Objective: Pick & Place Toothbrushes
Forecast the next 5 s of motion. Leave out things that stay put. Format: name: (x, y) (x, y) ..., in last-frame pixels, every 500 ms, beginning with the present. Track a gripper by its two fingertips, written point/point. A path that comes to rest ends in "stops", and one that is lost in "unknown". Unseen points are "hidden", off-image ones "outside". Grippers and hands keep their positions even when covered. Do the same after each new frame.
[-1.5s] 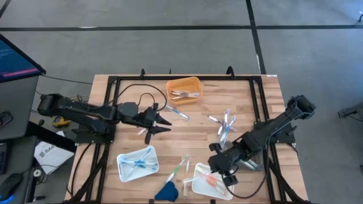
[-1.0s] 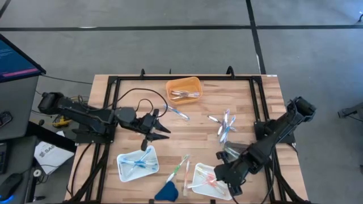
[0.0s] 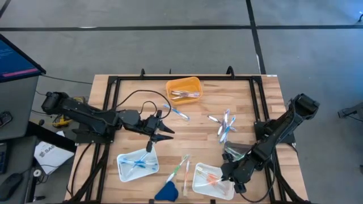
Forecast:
robot's left gripper: (175, 133)/(174, 137) (176, 132)/(175, 137) (176, 132)/(175, 137) (176, 132)/(175, 137) (175, 125)/(175, 130) (169, 113)/(171, 117) (160, 110)/(162, 113) (155, 115)/(157, 117) (152, 122)/(154, 124) (151, 124)/(152, 125) (156, 124)/(156, 124)
robot's right gripper: (222, 180)/(222, 180) (223, 178)/(223, 177) (223, 180)/(222, 176) (216, 175)/(215, 170) (208, 157)/(207, 152) (201, 148)/(199, 144) (196, 116)/(195, 112) (204, 117)/(202, 114) (205, 118)/(202, 115) (205, 119)/(202, 115) (198, 126)/(196, 123)

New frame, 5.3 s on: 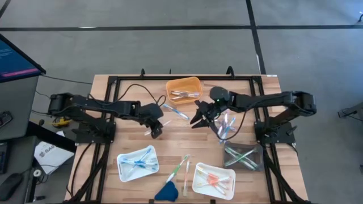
pale pink toothbrush: (158, 128) (164, 135) (172, 134) (176, 134) (177, 135) (178, 136) (188, 140) (199, 151) (210, 164) (217, 177) (215, 183)
robot's left gripper: (162, 126)/(162, 126) (169, 133)/(169, 134) (177, 135)/(177, 135) (179, 134)/(179, 134) (179, 134)/(179, 134) (180, 133)/(180, 134) (178, 132)/(177, 135) (173, 131)/(172, 134) (172, 135)/(171, 138) (171, 138)/(170, 141) (171, 138)/(170, 141)
robot's right gripper: (192, 128)/(190, 124) (188, 134)/(187, 130) (188, 133)/(186, 129) (188, 132)/(186, 128) (188, 132)/(186, 129) (188, 131)/(188, 130) (197, 134)/(196, 133) (217, 154)/(217, 153) (221, 173)/(221, 172) (229, 173)/(229, 172) (228, 179)/(228, 178)

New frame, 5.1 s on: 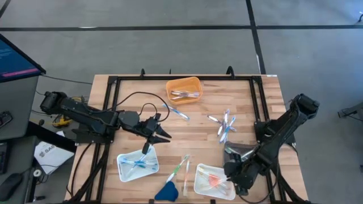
robot's left gripper: (171, 138)/(170, 141) (171, 138)/(170, 141) (171, 138)/(170, 142) (171, 138)/(170, 142) (171, 139)/(170, 142) (170, 141)/(169, 145) (170, 142)/(169, 145) (171, 135)/(170, 138) (172, 124)/(172, 127) (171, 102)/(173, 104) (168, 98)/(170, 100)
robot's right gripper: (228, 181)/(228, 179) (226, 179)/(225, 176) (225, 179)/(225, 176) (226, 182)/(226, 179) (226, 180)/(226, 180) (227, 179)/(227, 179) (216, 176)/(216, 176) (207, 165)/(207, 164) (206, 142)/(206, 141) (213, 104)/(213, 103) (210, 102)/(210, 102)

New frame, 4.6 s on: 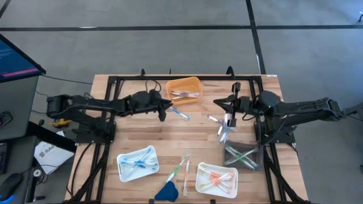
robot's left gripper: (172, 102)/(173, 104) (166, 99)/(167, 100) (166, 100)/(166, 100) (168, 104)/(168, 104) (170, 118)/(170, 118) (180, 110)/(180, 110) (182, 110)/(182, 110) (180, 110)/(182, 113) (180, 110)/(181, 113) (182, 113)/(183, 117) (180, 116)/(181, 120)

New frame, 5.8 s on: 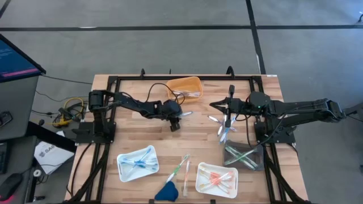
blue and white toothbrush: (178, 116) (178, 117) (179, 115) (172, 120) (159, 135) (151, 151) (145, 158) (140, 160) stops
robot's left gripper: (179, 115)/(180, 119) (179, 117)/(179, 117) (181, 115)/(181, 116) (171, 118)/(171, 118) (162, 135)/(162, 136) (154, 153)/(154, 153) (144, 161)/(144, 161) (138, 163)/(138, 163) (138, 158)/(138, 158) (137, 159)/(139, 161) (136, 158)/(140, 161)
robot's right gripper: (210, 104)/(210, 104) (210, 104)/(210, 104) (210, 105)/(210, 105) (210, 105)/(210, 105) (210, 105)/(210, 105) (210, 108)/(210, 108) (211, 110)/(211, 110) stops

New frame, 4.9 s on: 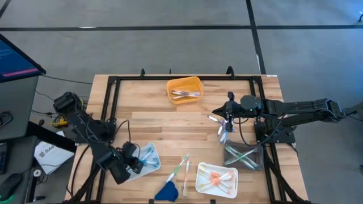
robot's left gripper: (136, 159)/(140, 161) (138, 153)/(142, 156) (143, 141)/(147, 144) (159, 131)/(162, 135) (173, 117)/(174, 123) (172, 101)/(174, 107) (172, 97)/(174, 102) (172, 98)/(174, 103) (175, 103)/(177, 108) (175, 103)/(177, 108) (176, 105)/(178, 110)
robot's right gripper: (212, 112)/(212, 111) (212, 112)/(212, 112) (212, 112)/(212, 112) (212, 111)/(212, 111) (212, 111)/(212, 111) (212, 111)/(212, 111) (211, 109)/(211, 108) (212, 101)/(213, 100) (223, 110)/(223, 110) (221, 115)/(222, 115) (222, 130)/(222, 129)

